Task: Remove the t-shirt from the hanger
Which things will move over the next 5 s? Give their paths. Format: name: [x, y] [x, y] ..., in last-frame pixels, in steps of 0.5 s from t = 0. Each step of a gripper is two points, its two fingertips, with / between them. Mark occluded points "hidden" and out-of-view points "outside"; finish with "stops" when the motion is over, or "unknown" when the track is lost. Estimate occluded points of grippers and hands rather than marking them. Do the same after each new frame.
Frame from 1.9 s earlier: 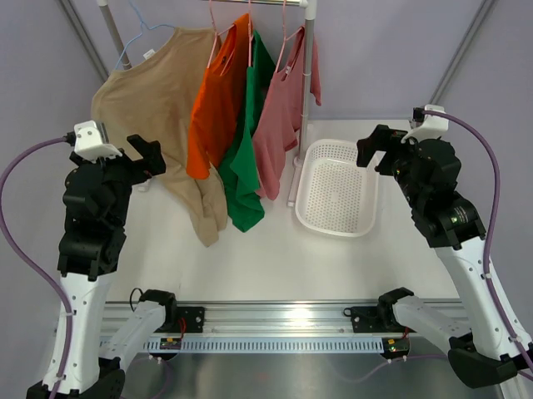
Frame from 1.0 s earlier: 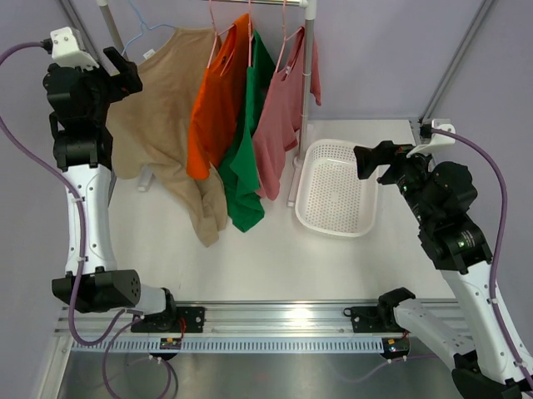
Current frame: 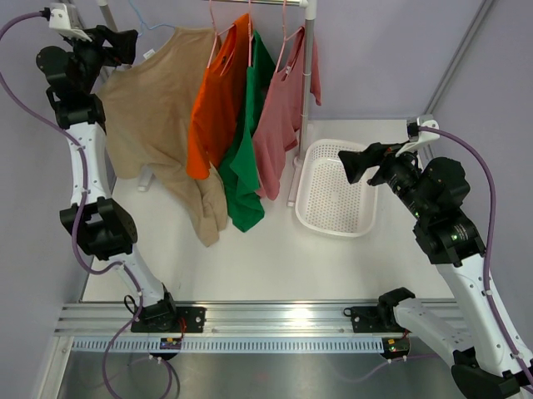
tan t-shirt: [162, 125] [162, 125] [163, 123] [163, 117] [161, 112] [162, 133] [162, 173] [180, 190] [183, 196] [181, 197] [184, 194]
blue wire hanger: [154, 43] [154, 43] [153, 43] [150, 39] [149, 31] [150, 49] [140, 105] [154, 135] [157, 138] hidden hidden
robot's left gripper: [106, 28]/[133, 30] [114, 27]/[138, 32] [126, 32]/[135, 34] [140, 33]/[140, 33] [138, 16]/[138, 17] [128, 41]/[128, 41] [125, 104]/[125, 104] [156, 121]/[156, 121] [156, 129]/[156, 129] stops
robot's right gripper: [341, 151]/[371, 145] [341, 147]/[372, 139] [342, 147]/[373, 139] [341, 148]/[372, 140] [339, 151]/[369, 143] [337, 154]/[365, 146] [312, 170]/[333, 157] [252, 200]/[269, 179] [206, 202]/[226, 181] [193, 209]/[211, 185] [194, 204]/[201, 196]

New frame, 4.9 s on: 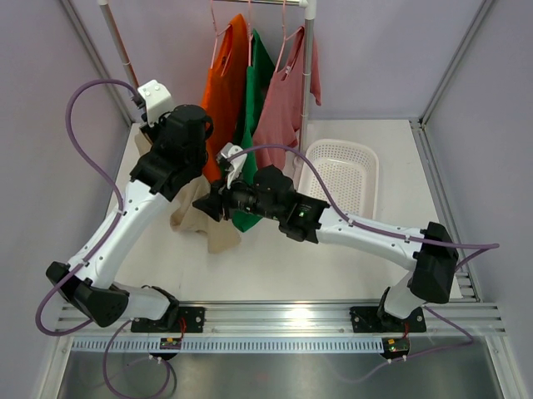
tan t-shirt: [183, 194] [187, 192] [198, 196] [210, 202] [243, 207] [313, 207] [353, 179] [355, 133] [373, 131] [354, 125] [347, 159]
blue wire hanger: hidden hidden hidden [157, 172] [156, 186] [157, 195] [159, 195] [162, 192] [166, 189] [164, 186] [161, 175]
orange t-shirt: [220, 103] [220, 103] [220, 103] [220, 103] [219, 112] [217, 117] stops
green t-shirt: [247, 145] [247, 145] [247, 141] [247, 135] [248, 134] [250, 140] [250, 148] stops
robot's left gripper: [154, 127]/[154, 127] [151, 124]/[151, 124] [148, 122]/[148, 122] [153, 140]/[153, 140] [143, 173]/[144, 173] [153, 174]/[153, 174] [155, 172]/[155, 172] [157, 170]/[157, 170] [162, 169]/[162, 169] [160, 166]/[160, 166] [162, 160]/[162, 160]
robot's right gripper: [193, 204]/[201, 194] [206, 200]/[206, 200] [239, 215]/[239, 215] [235, 217]/[235, 217] [249, 211]/[249, 210] [333, 115]/[333, 115] [348, 60]/[348, 60] outside [374, 12]/[374, 12] [377, 8]/[378, 8] [345, 106]/[349, 106]

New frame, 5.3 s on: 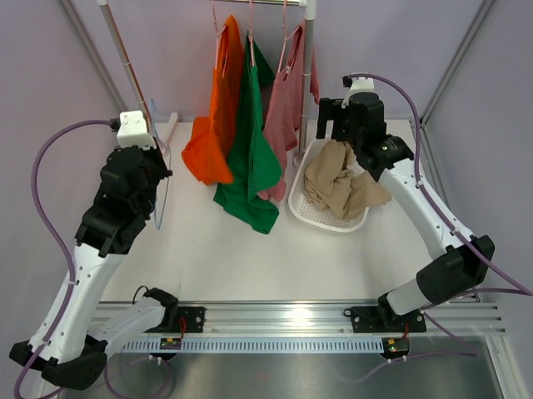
blue wire hanger: [160, 169] [147, 133] [153, 89] [157, 57] [159, 48] [161, 53] [161, 57] [160, 57] stops
orange t-shirt: [216, 116] [216, 116] [216, 116] [216, 116] [216, 116] [216, 116] [216, 116] [216, 116] [216, 116] [215, 110] [211, 105]
pink wire hanger: [222, 53] [222, 53] [222, 53] [222, 53] [222, 53] [222, 53] [222, 53] [222, 53] [222, 53] [221, 49] [209, 50]
robot's left gripper: [157, 148]/[157, 148] [142, 109]/[142, 109] [153, 68]/[153, 68] [147, 35]/[147, 35] [148, 25]/[148, 25] [138, 40]/[158, 37] [145, 32]/[172, 29] [181, 26]/[203, 28] [203, 36]/[221, 39] [216, 40]/[217, 40] [212, 25]/[212, 25]
robot's right gripper: [320, 122]/[351, 121] [329, 103]/[363, 105] [331, 109]/[365, 109] [334, 107]/[369, 107] [336, 111]/[371, 110] [336, 111]/[371, 110] [333, 113]/[367, 111] [333, 115]/[367, 113] [335, 118]/[369, 116] stops

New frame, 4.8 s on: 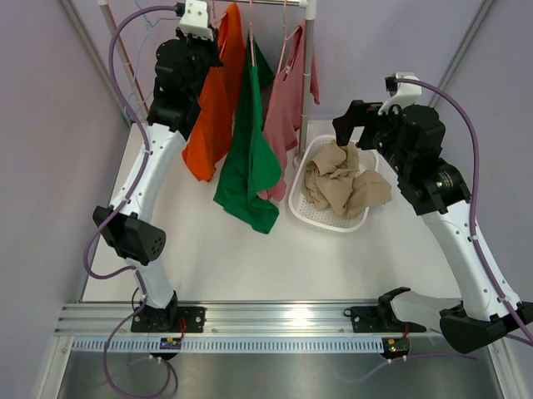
orange t-shirt: [215, 100] [204, 115] [199, 176] [200, 177] [203, 175] [210, 175] [218, 176] [230, 202] [250, 201] [273, 202] [305, 175]
pink wire hanger: [221, 43] [190, 60] [181, 118] [184, 123] [188, 122] [190, 113] [193, 105] [185, 126] [187, 149] [189, 169] [186, 137]
green t-shirt: [249, 148] [249, 148] [251, 146] [252, 145] [253, 144] [254, 141] [256, 138] [253, 137] [254, 139] [256, 140] [257, 143]
robot's left gripper: [215, 29]/[216, 29] [182, 53]/[182, 53] [174, 106]/[174, 106] [189, 107]/[189, 107] [187, 108]/[187, 108] [181, 110]/[181, 109] [183, 85]/[183, 85] [183, 113]/[183, 112] [177, 144]/[177, 144] [192, 144]/[192, 144] [197, 103]/[197, 103]
robot's right gripper: [335, 120]/[369, 118] [329, 124]/[362, 120] [279, 174]/[308, 155] [244, 210]/[264, 185] [228, 205]/[247, 181] [243, 202]/[243, 202] [263, 228]/[263, 228] [244, 212]/[244, 212] [251, 199]/[251, 199] [298, 133]/[298, 133] [341, 60]/[341, 60]

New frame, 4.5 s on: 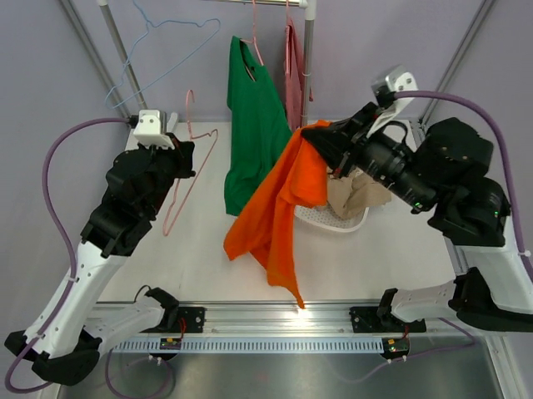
orange t-shirt: [279, 204] [307, 173] [336, 142] [341, 163] [332, 187] stops
pink wire hanger: [190, 166] [186, 135] [182, 103] [181, 79] [178, 67] [177, 50] [179, 44] [181, 53] [182, 57] stops
robot's left gripper: [192, 143]/[192, 143] [194, 101]/[194, 101] [173, 68]/[173, 68] [177, 57]/[177, 57] [176, 47]/[176, 47] [173, 25]/[173, 25] [173, 15]/[173, 15] [173, 27]/[180, 27] [158, 20]/[170, 19] [206, 24]/[217, 21] [249, 46]/[257, 45]
robot's right gripper: [303, 128]/[303, 128] [343, 58]/[343, 58] outside [338, 84]/[338, 84] [317, 151]/[344, 153] [327, 157]/[356, 159] stops

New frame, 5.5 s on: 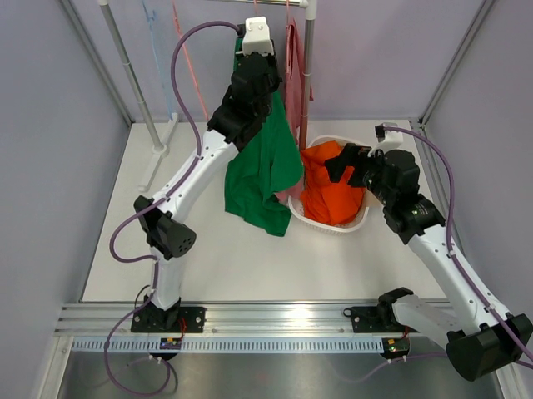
green t-shirt: [261, 150] [254, 150] [246, 143] [234, 167] [242, 181] [248, 183] [251, 184] [258, 184] [266, 183] [262, 183] [260, 198]
pink wire hanger: [257, 55] [260, 53] [247, 46] [227, 98] [236, 128] [244, 133] [244, 130] [245, 124] [252, 117] [231, 101] [212, 96]
robot's left gripper: [261, 55]/[269, 54] [261, 54]/[262, 53] [243, 36]/[244, 36] [215, 78]/[215, 78] [233, 134]/[233, 133] [242, 128]/[242, 128] [244, 127]/[245, 127] [242, 118]/[242, 118] [246, 111]/[247, 111] [211, 92]/[212, 92] [204, 94]/[205, 94]
robot's right gripper: [327, 161]/[354, 163] [328, 161]/[355, 162] [326, 163]/[353, 163] [312, 177]/[338, 170] [290, 219]/[310, 199] [270, 218]/[286, 197] [264, 216]/[264, 216] [288, 220]/[288, 220] [301, 220]/[301, 220] [304, 231]/[304, 231] [294, 233]/[294, 233]

